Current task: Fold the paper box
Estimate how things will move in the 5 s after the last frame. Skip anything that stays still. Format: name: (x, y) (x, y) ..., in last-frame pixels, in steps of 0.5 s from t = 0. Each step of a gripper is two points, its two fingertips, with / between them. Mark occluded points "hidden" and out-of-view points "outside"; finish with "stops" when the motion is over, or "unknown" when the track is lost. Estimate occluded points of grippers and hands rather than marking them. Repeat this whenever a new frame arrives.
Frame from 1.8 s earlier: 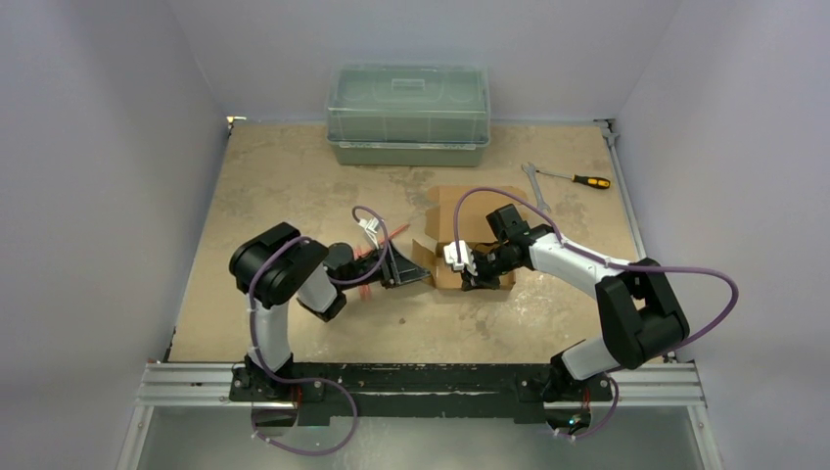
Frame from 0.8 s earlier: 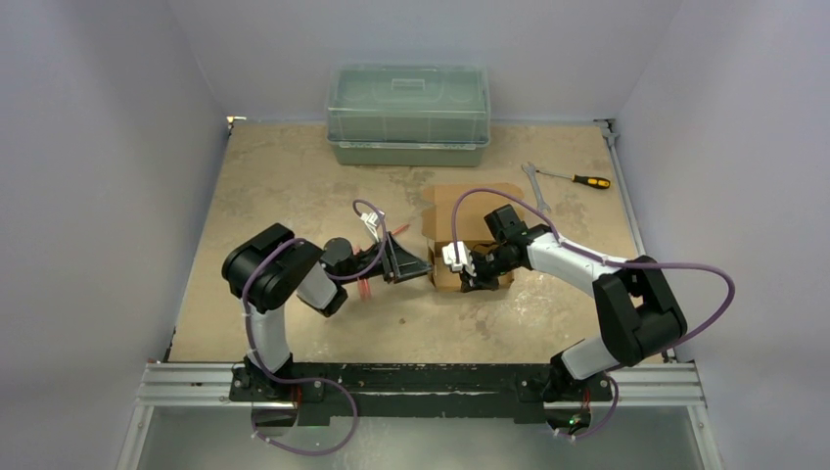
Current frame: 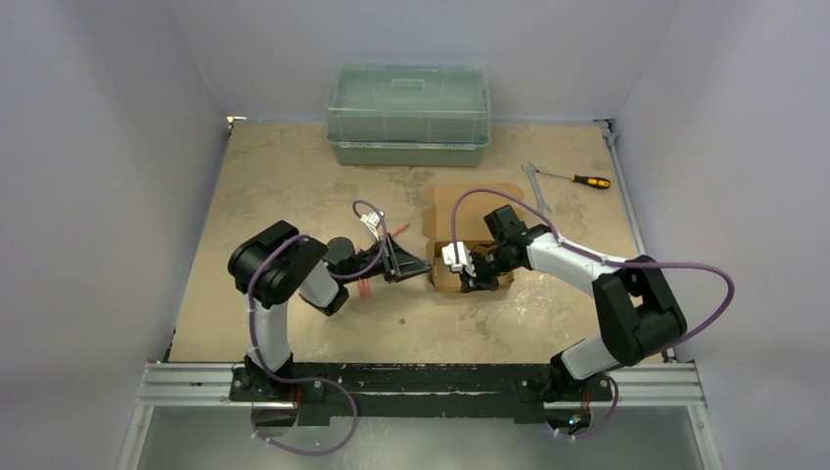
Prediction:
brown cardboard box: (473, 239) (473, 239) (472, 239) (474, 236) (478, 235) (480, 234) (481, 230) (485, 225) (496, 225) (499, 227) (491, 231)
robot's left gripper: (429, 267)/(431, 265) (429, 268)/(430, 267) (430, 267)/(432, 264) (435, 257)/(439, 255) (435, 259)/(440, 257) (437, 254)/(442, 252) (437, 254)/(442, 253) (442, 252)/(447, 250) (445, 251)/(453, 250) (452, 247)/(457, 247) (446, 246)/(448, 247)
robot's right gripper: (462, 290)/(462, 290) (462, 290)/(462, 290) (462, 291)/(462, 291) (462, 287)/(462, 287) (463, 285)/(463, 284) (465, 285)/(464, 282) (465, 278)/(465, 270) (465, 266)/(465, 266) (466, 265)/(466, 265) (465, 267)/(466, 264) (479, 257)/(479, 239)

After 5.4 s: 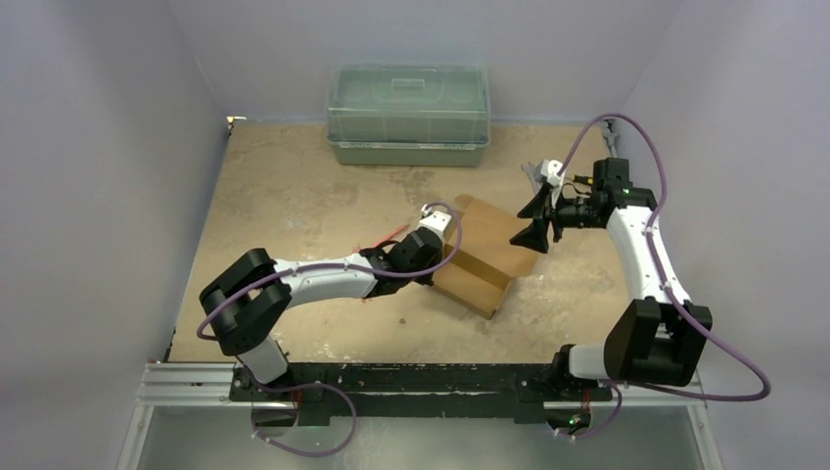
robot's left gripper: (429, 265)/(432, 267) (409, 269)/(413, 271) (410, 267)/(413, 269) (413, 270)/(415, 272) (414, 269)/(416, 271) (417, 271)/(420, 273) (413, 269)/(424, 275) (418, 264)/(428, 270) (421, 264)/(423, 265) (419, 263)/(424, 266) (413, 263)/(424, 270)
robot's right gripper: (509, 240)/(516, 215) (508, 225)/(523, 207) (501, 225)/(514, 213) (496, 229)/(508, 218) (492, 247)/(493, 241) (493, 244)/(493, 244) (488, 240)/(488, 240) (486, 239)/(486, 238) (484, 240)/(484, 240) stops

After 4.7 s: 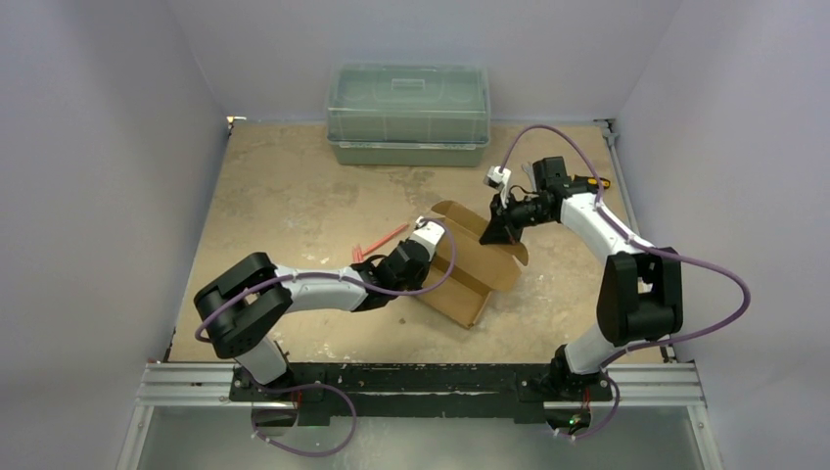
brown cardboard box: (469, 262) (467, 261) (463, 261) (455, 265) (449, 270) (445, 270) (446, 262) (449, 254) (452, 246) (451, 243) (448, 239)
robot's left gripper: (417, 264)/(424, 268) (411, 257)/(427, 265) (415, 265)/(417, 266) (407, 263)/(413, 266) (402, 267)/(413, 271) (402, 274)/(404, 274) (403, 273)/(404, 273) (409, 271)/(411, 271) stops
robot's right gripper: (479, 240)/(479, 240) (479, 236)/(480, 236) (476, 237)/(476, 237) (457, 241)/(457, 240) (451, 244)/(451, 242) (449, 247)/(450, 242) (451, 257)/(457, 214) (447, 325)/(437, 292) (433, 306)/(428, 280) (430, 302)/(428, 287) (429, 288)/(429, 287)

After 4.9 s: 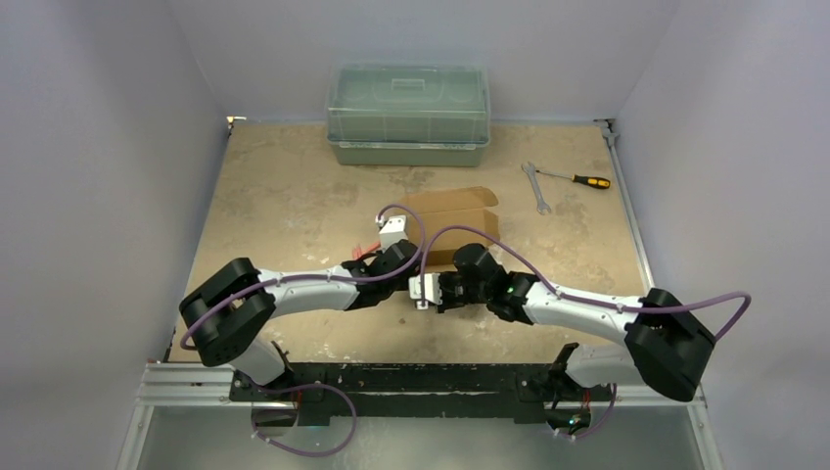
robot's left gripper: (414, 273)/(416, 273) (409, 280)/(415, 279) (408, 277)/(409, 277) (406, 269)/(408, 269) (394, 268)/(408, 271) (398, 261)/(412, 264) (407, 260)/(414, 261) (407, 259)/(409, 260) (402, 252)/(418, 254) (366, 254)/(387, 256) (347, 271)/(365, 270)
robot's right gripper: (428, 290)/(428, 287) (429, 287)/(429, 286) (428, 304)/(427, 284) (450, 310)/(444, 278) (459, 291)/(457, 258) (460, 290)/(458, 256) (461, 289)/(459, 255) (462, 287)/(461, 254) (466, 284)/(466, 251) stops

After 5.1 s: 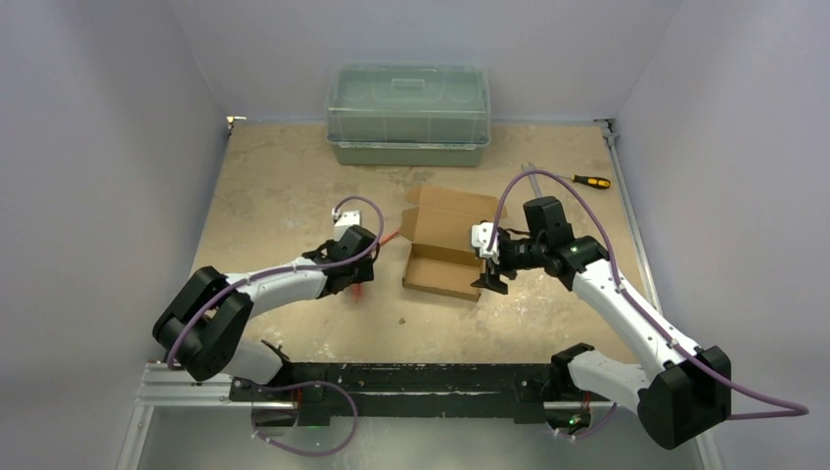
red pen: (355, 274) (352, 274) (349, 275) (347, 273) (369, 265) (415, 258) (439, 259) (443, 263) stops
robot's left gripper: (347, 270)/(365, 268) (345, 262)/(359, 260) (345, 269)/(351, 268) (347, 267)/(351, 266) (362, 251)/(365, 251) (430, 260)/(432, 263) (446, 256)/(447, 259) (450, 253)/(453, 262) (410, 229)/(431, 247) (350, 252)/(367, 254) (352, 269)/(361, 269)

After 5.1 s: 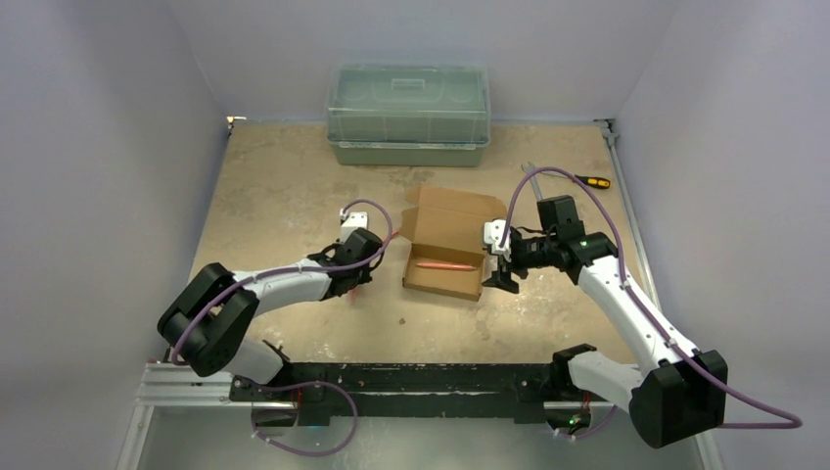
red pen: (355, 274) (358, 271) (364, 265) (390, 265) (421, 268) (434, 262) (439, 256) (446, 257) (446, 272) (447, 284) (447, 284)
robot's left gripper: (353, 268)/(361, 268) (357, 267)/(360, 266) (358, 257)/(361, 257) (393, 257)/(395, 257) (425, 263)/(426, 264) (437, 257)/(439, 258) (442, 251)/(443, 254) (449, 251)/(450, 253) (448, 246)/(453, 257) (408, 214)/(427, 234) (355, 216)/(385, 231)
robot's right gripper: (482, 283)/(483, 249) (482, 283)/(483, 249) (482, 283)/(482, 249) (482, 282)/(483, 249) (482, 283)/(482, 250) (482, 285)/(482, 251) (483, 284)/(484, 250) (485, 283)/(485, 250) (487, 282)/(488, 248) (484, 242)/(505, 209) (508, 219)/(542, 200)

